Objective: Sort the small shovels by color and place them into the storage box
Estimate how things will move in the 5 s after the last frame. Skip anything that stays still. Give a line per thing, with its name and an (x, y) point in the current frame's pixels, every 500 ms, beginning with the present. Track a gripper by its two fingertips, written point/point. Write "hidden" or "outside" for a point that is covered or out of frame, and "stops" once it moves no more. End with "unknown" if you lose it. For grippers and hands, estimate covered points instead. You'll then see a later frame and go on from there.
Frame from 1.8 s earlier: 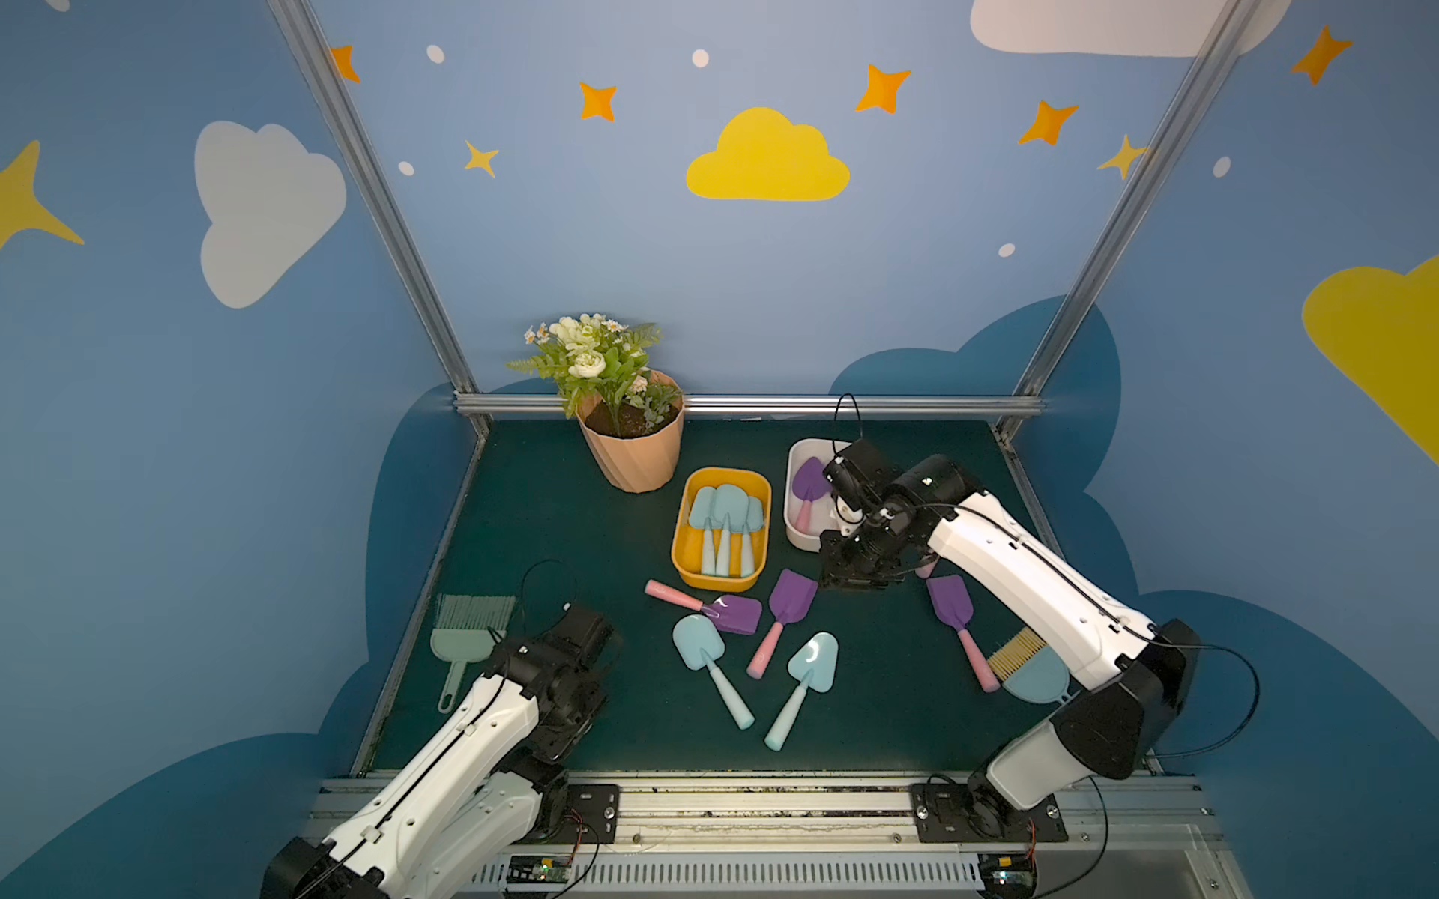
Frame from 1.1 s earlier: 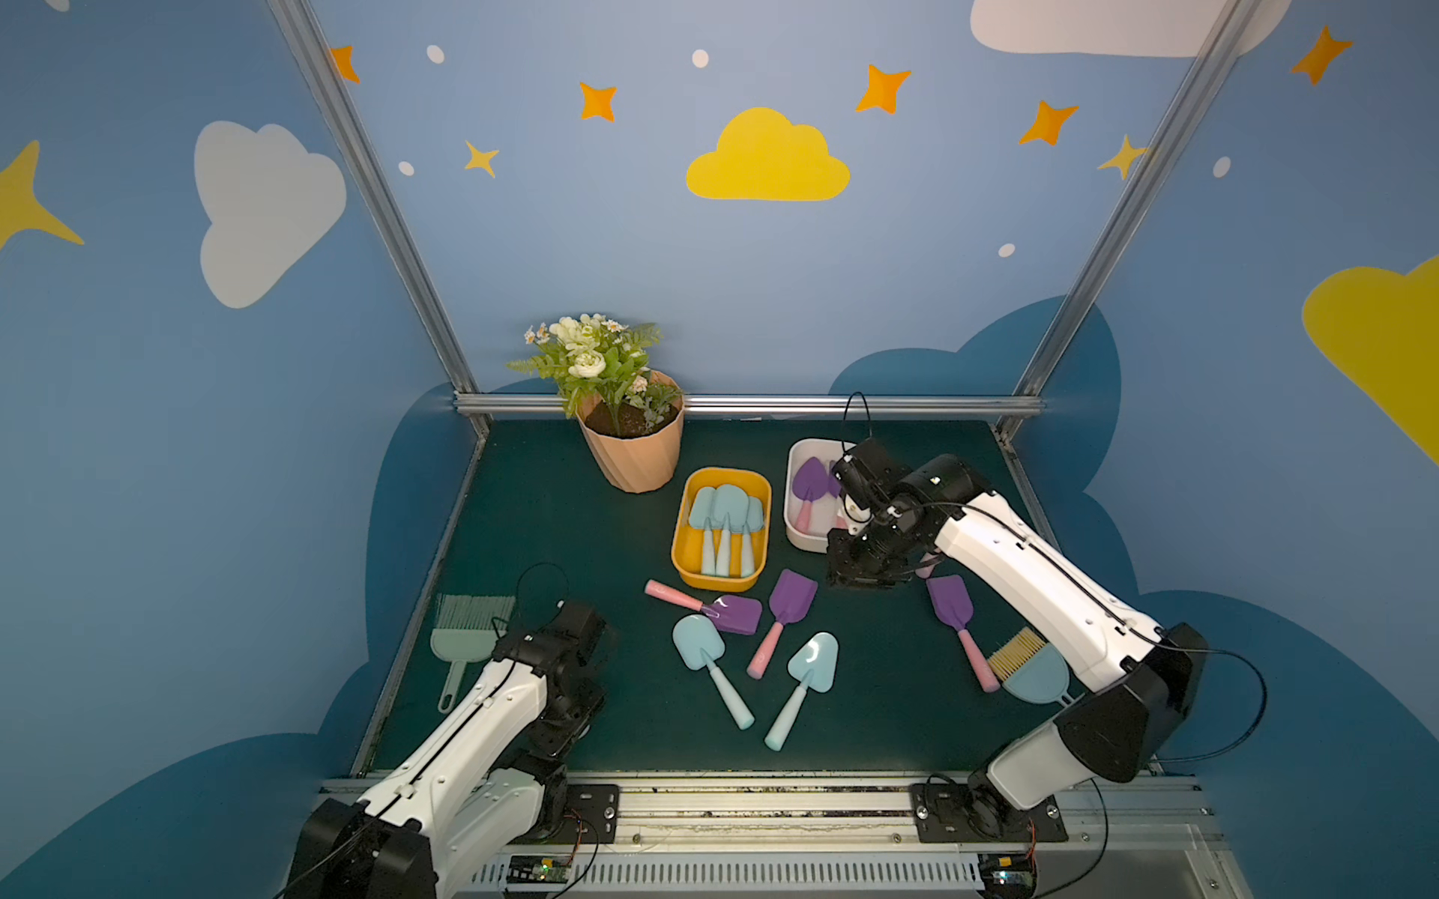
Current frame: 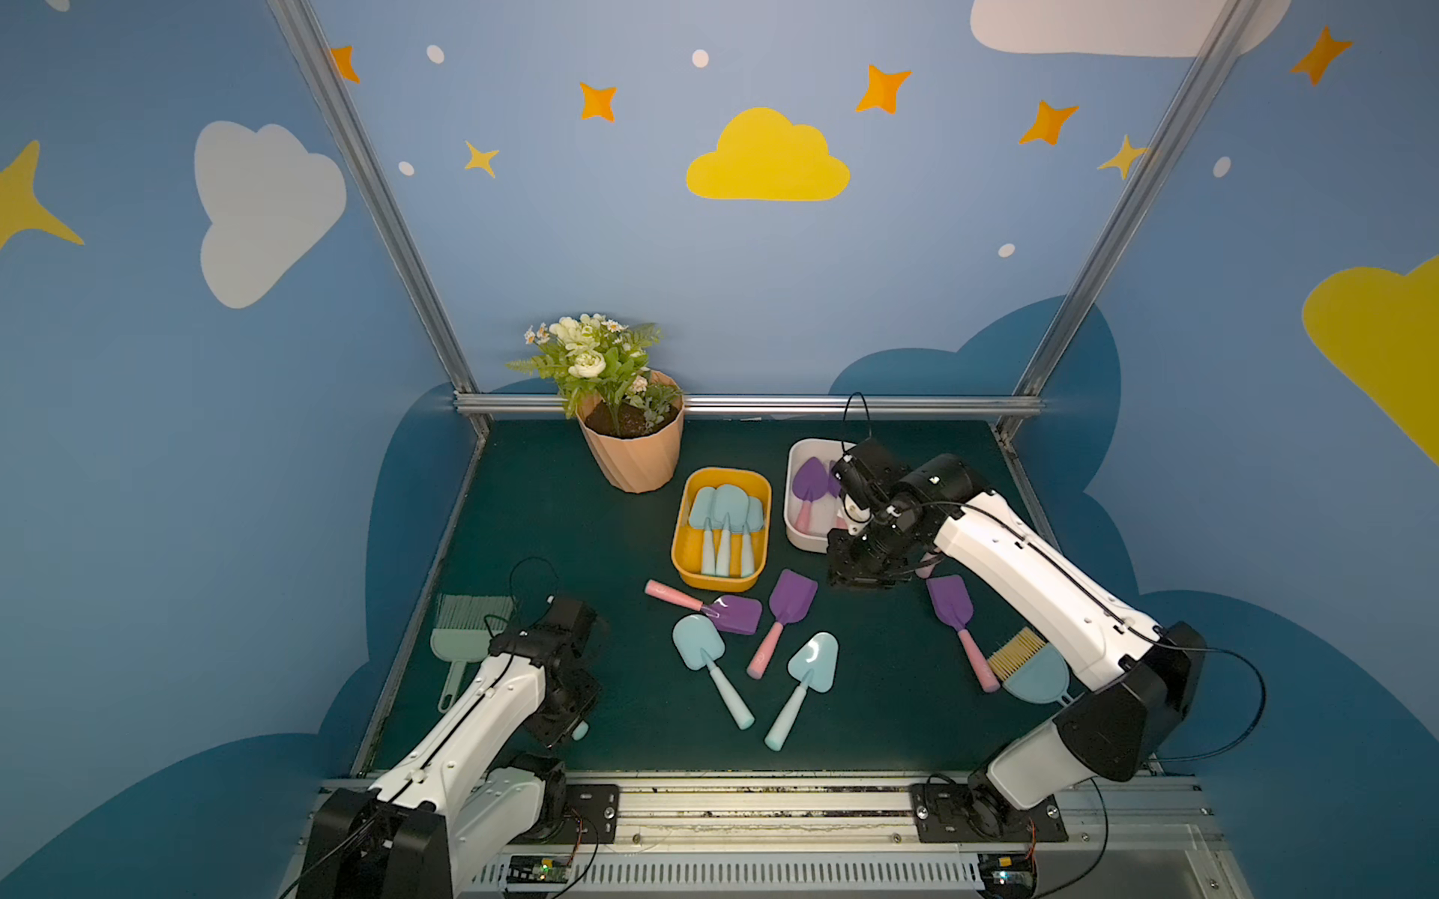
light blue square shovel: (571, 683) (571, 672) (591, 610) (646, 528) (739, 506) (745, 513) (742, 515) (744, 517) (746, 523) stops
robot's left gripper: (576, 728)/(581, 722) (577, 717)/(580, 714) (581, 662)/(583, 660) (663, 552)/(666, 551) (744, 531)/(747, 531) (728, 546)/(731, 546) (723, 543)/(726, 543) (727, 545)/(730, 545) (732, 549)/(734, 549) stops
robot's right gripper: (830, 584)/(849, 585) (830, 584)/(848, 585) (832, 590)/(850, 591) (840, 601)/(859, 602) (860, 597)/(879, 598) stops

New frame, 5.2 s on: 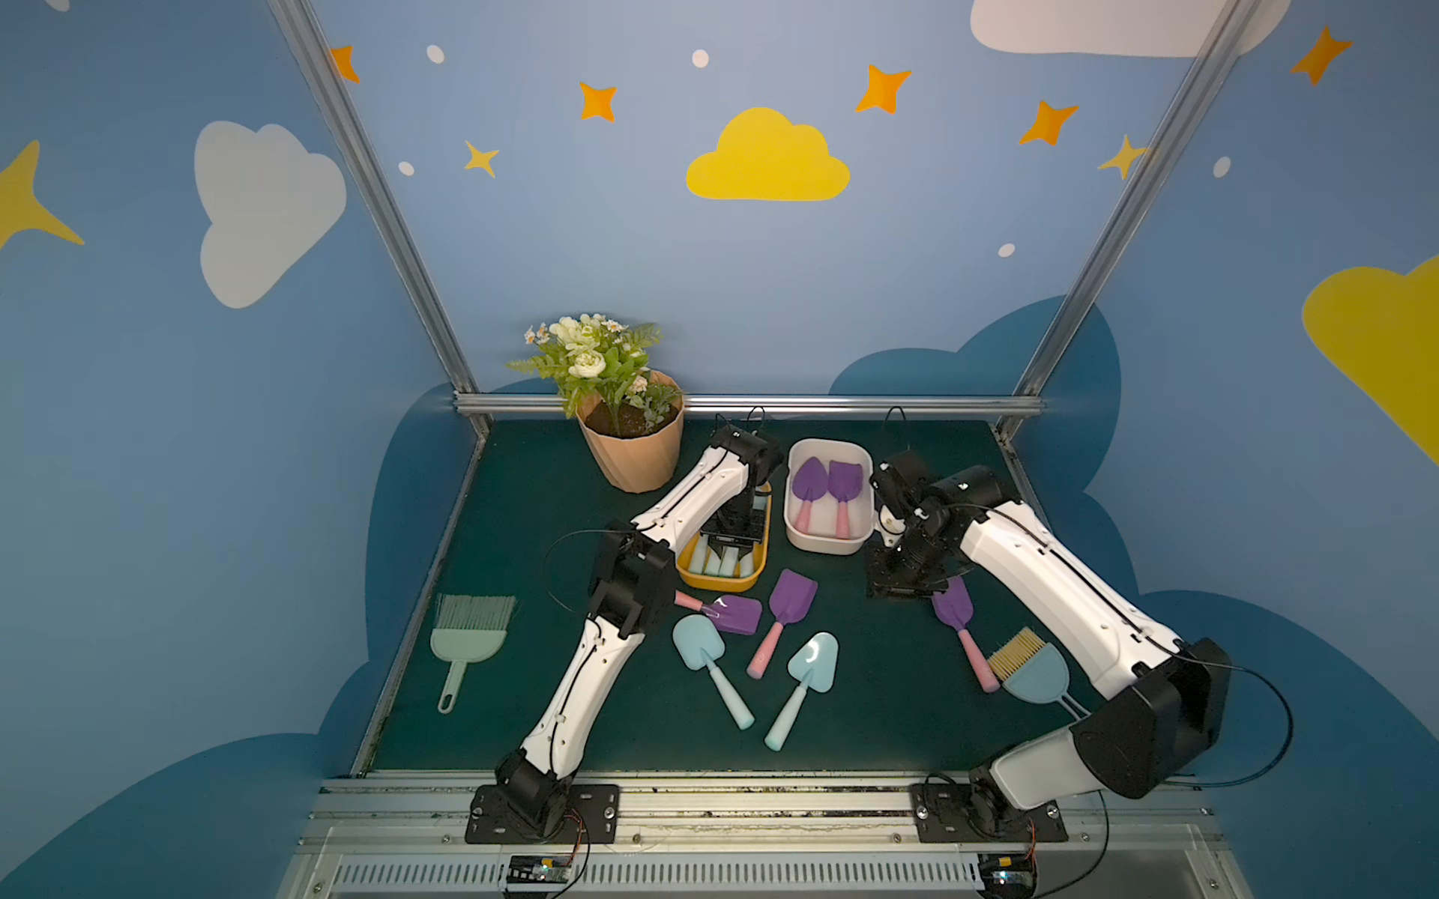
purple pointed shovel with pink handle: hidden hidden hidden (944, 537) (944, 537) (944, 537) (944, 537) (944, 537) (942, 528) (936, 505) (931, 481)
robot's left gripper: (730, 557)/(737, 557) (732, 541)/(743, 542) (712, 532)/(728, 533) (671, 594)/(688, 594) (662, 599)/(680, 597) (663, 593)/(681, 591) stops
robot's right gripper: (870, 596)/(888, 597) (872, 595)/(891, 597) (903, 611)/(926, 617) (944, 592)/(966, 603) (939, 553)/(958, 565) (929, 546)/(948, 558) (923, 549)/(942, 561) (922, 550)/(938, 560) (919, 555)/(933, 564) (920, 546)/(929, 551) (914, 511)/(924, 516)

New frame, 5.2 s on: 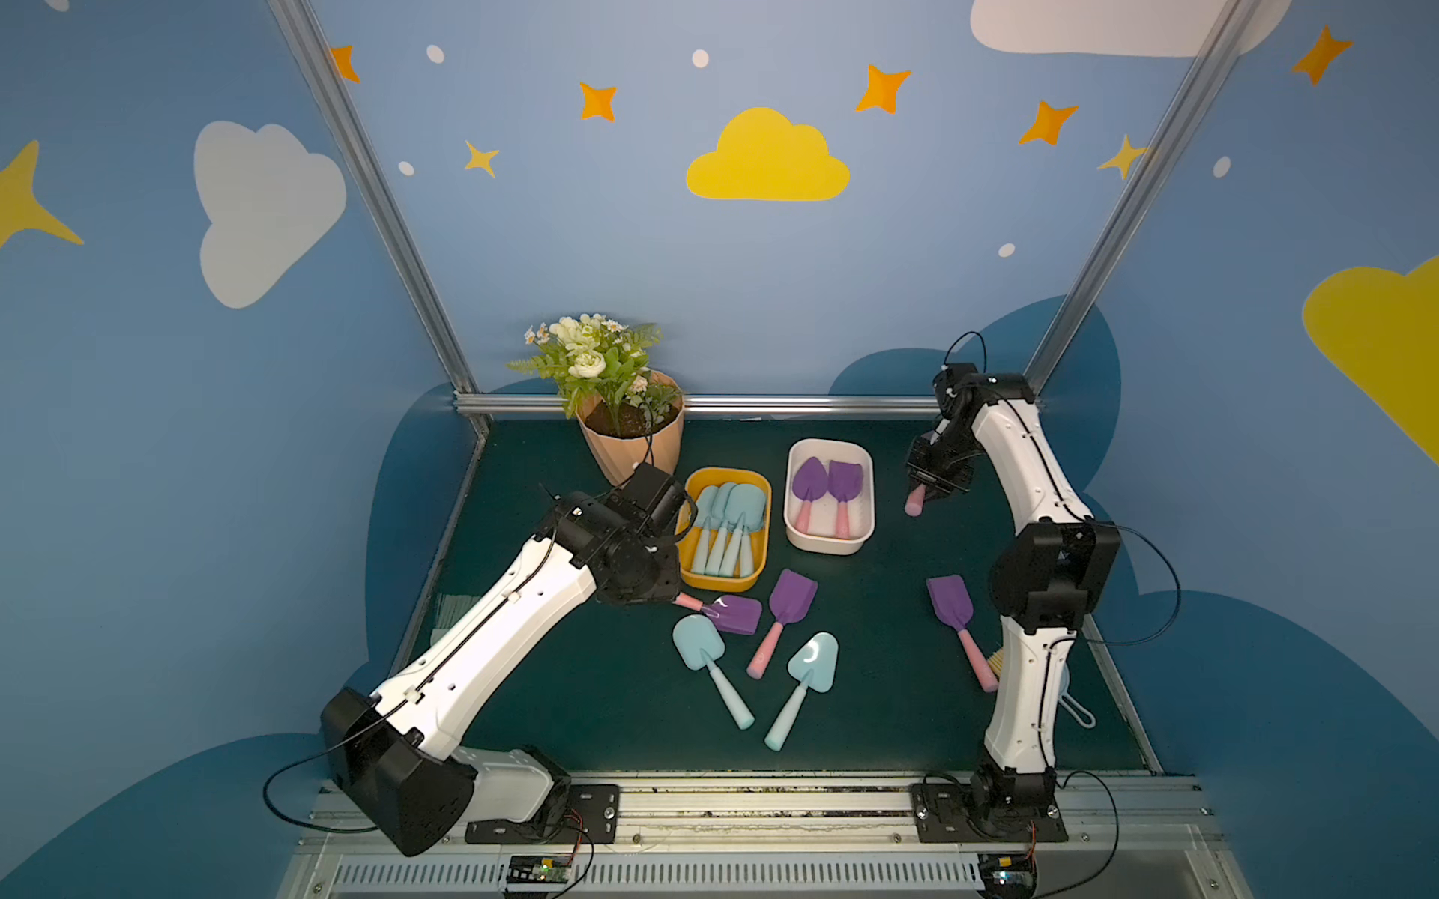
purple pointed shovel with pink handle: (929, 472) (886, 443) (847, 458) (831, 475) (833, 486) stops
robot's right gripper: (907, 494)/(918, 499) (871, 468)/(882, 473) (829, 484)/(839, 489) (819, 497)/(829, 501) (824, 503)/(833, 508) (822, 506)/(831, 509) (823, 511)/(832, 515) stops

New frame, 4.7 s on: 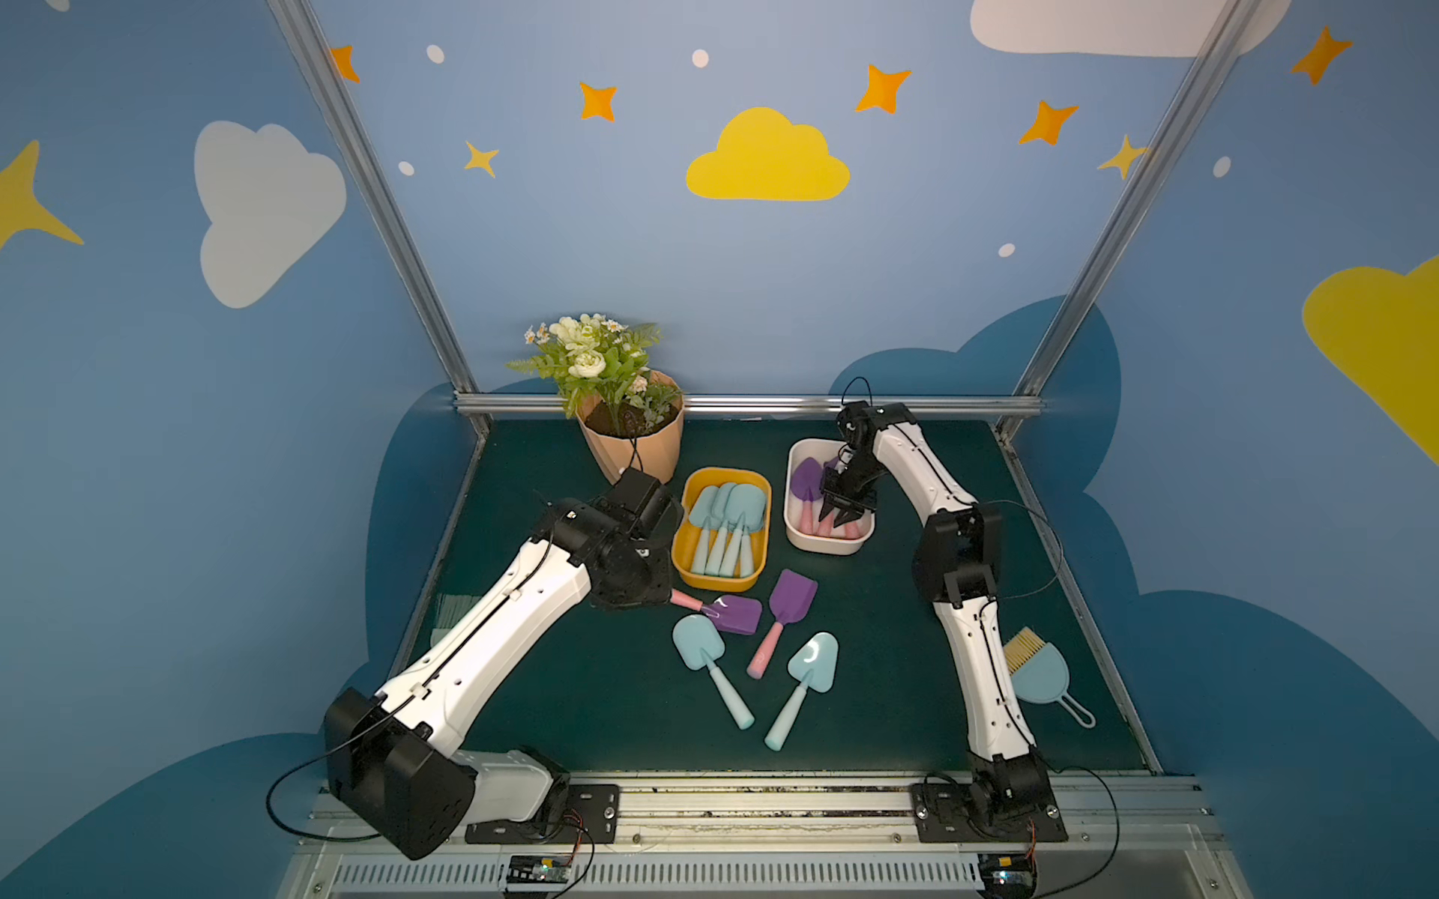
robot's left gripper: (647, 598)/(667, 594) (646, 598)/(666, 594) (640, 602)/(661, 598) (663, 625)/(686, 624) (710, 648)/(733, 651) (784, 687)/(805, 696) (786, 708)/(807, 720) (772, 722)/(793, 734) (772, 733)/(792, 745) stops
robot's right gripper: (821, 519)/(834, 524) (824, 517)/(838, 522) (853, 482)/(868, 488) (894, 545)/(912, 550) (915, 585)/(934, 592) (931, 600)/(950, 608) (939, 605)/(958, 614) stops

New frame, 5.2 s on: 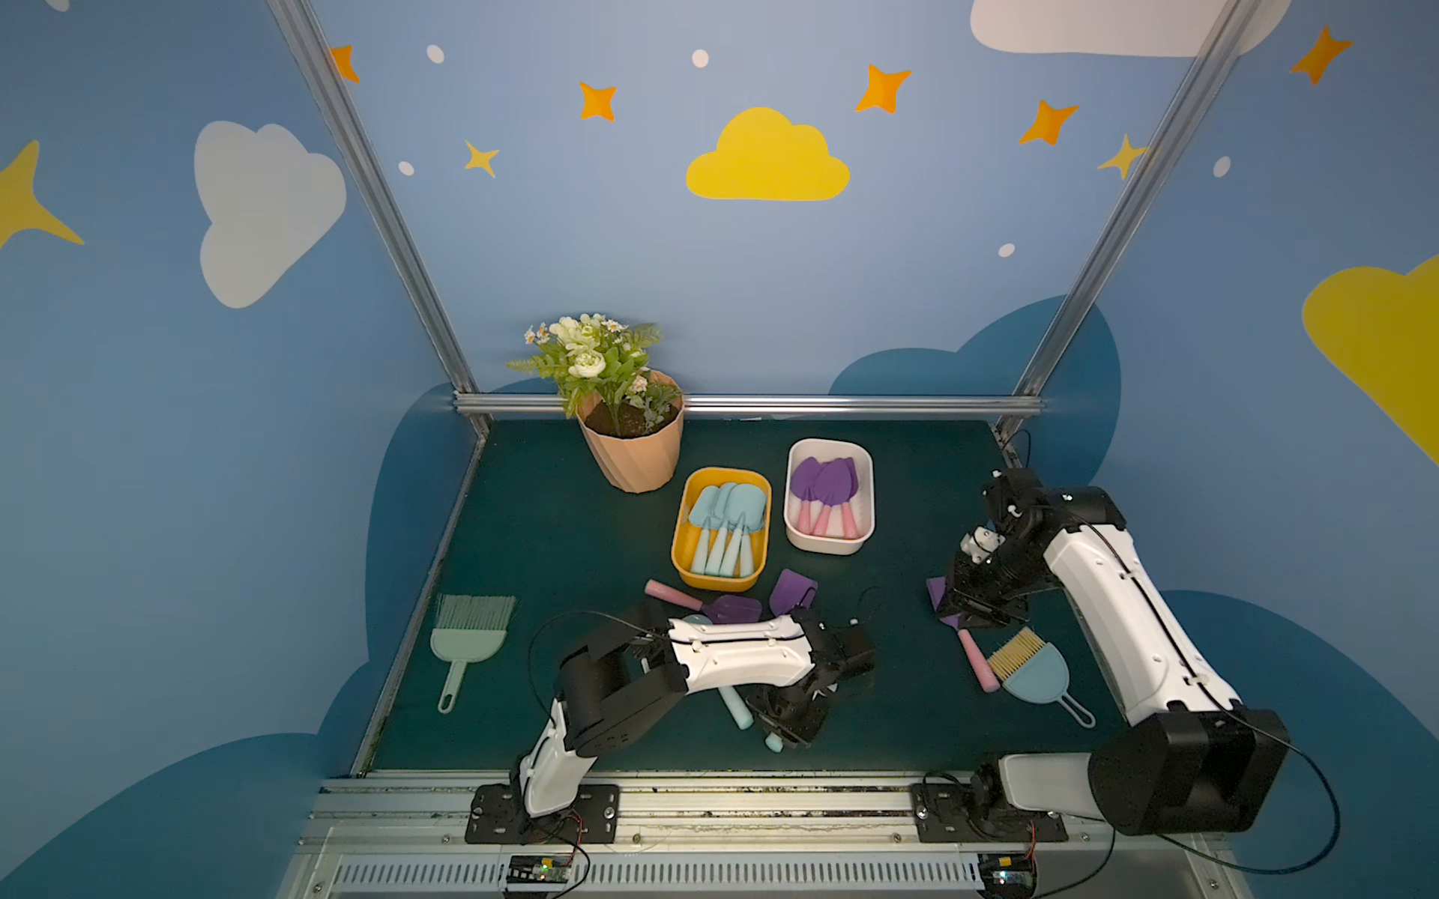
light blue pointed shovel: (803, 685) (805, 683) (806, 670) (780, 611) (756, 554) (736, 508) (728, 510) (732, 515) (736, 520) stops
robot's left gripper: (781, 741)/(785, 743) (782, 743)/(785, 745) (789, 726)/(792, 729) (760, 639)/(764, 640) (729, 549)/(733, 549) (724, 546)/(727, 546) (719, 550)/(722, 550) (726, 556)/(729, 556) (731, 563)/(734, 563) stops

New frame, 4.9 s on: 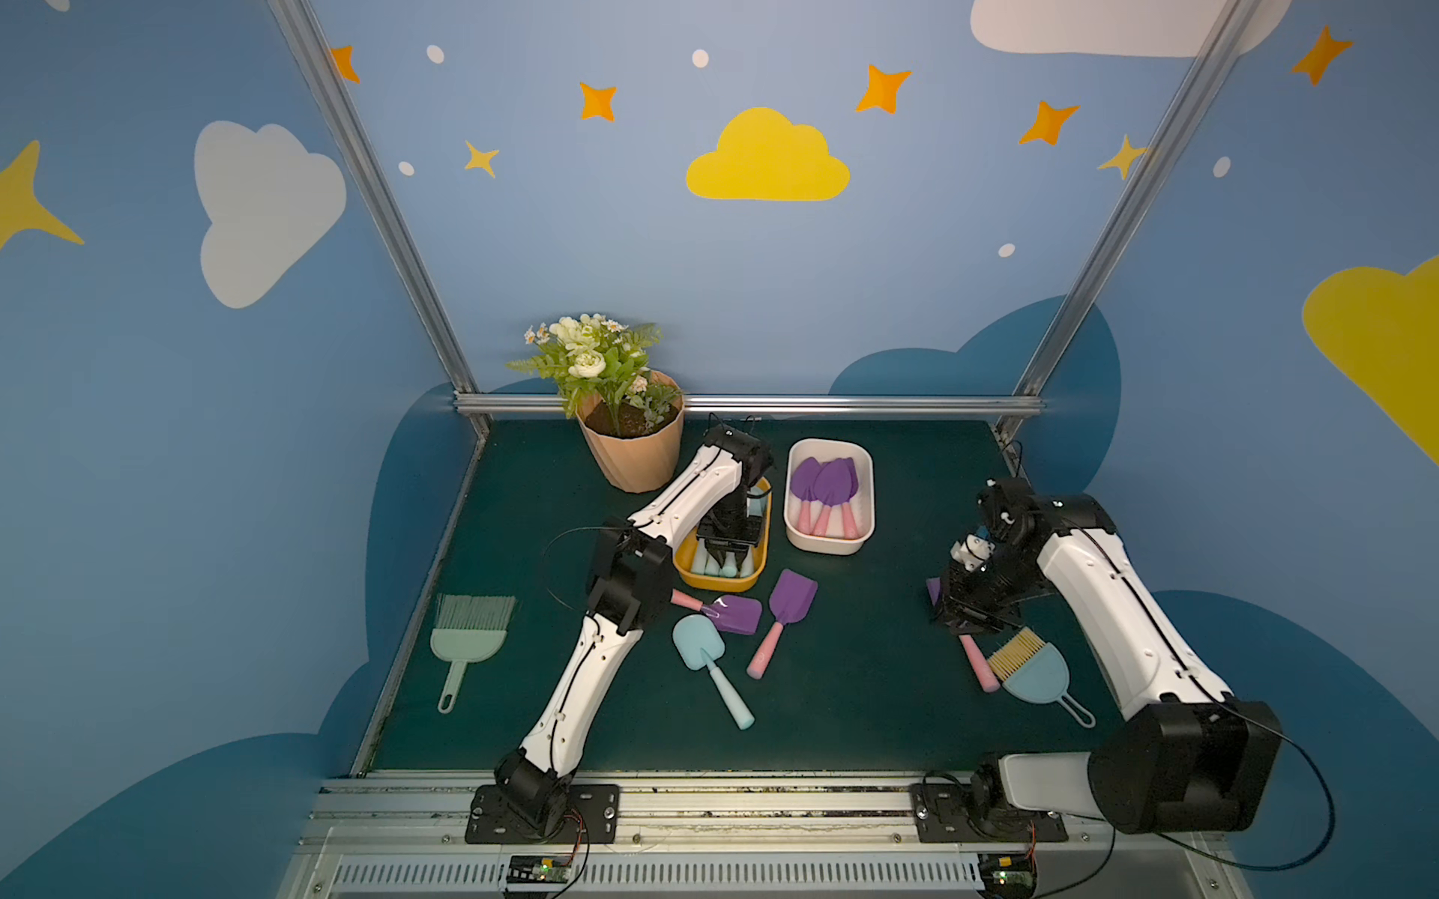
robot's left gripper: (734, 567)/(737, 568) (735, 568)/(738, 569) (735, 569)/(742, 570) (734, 569)/(744, 570) (744, 553)/(763, 556) (725, 533)/(750, 538) (691, 573)/(717, 577) stops
robot's right gripper: (932, 621)/(950, 629) (930, 620)/(949, 628) (930, 622)/(948, 630) (930, 622)/(948, 630) (936, 623)/(956, 630) (968, 637)/(992, 647) (971, 652)/(1013, 670) (965, 662)/(1004, 678) (955, 666)/(992, 679) (947, 666)/(981, 679) (967, 653)/(1002, 665)

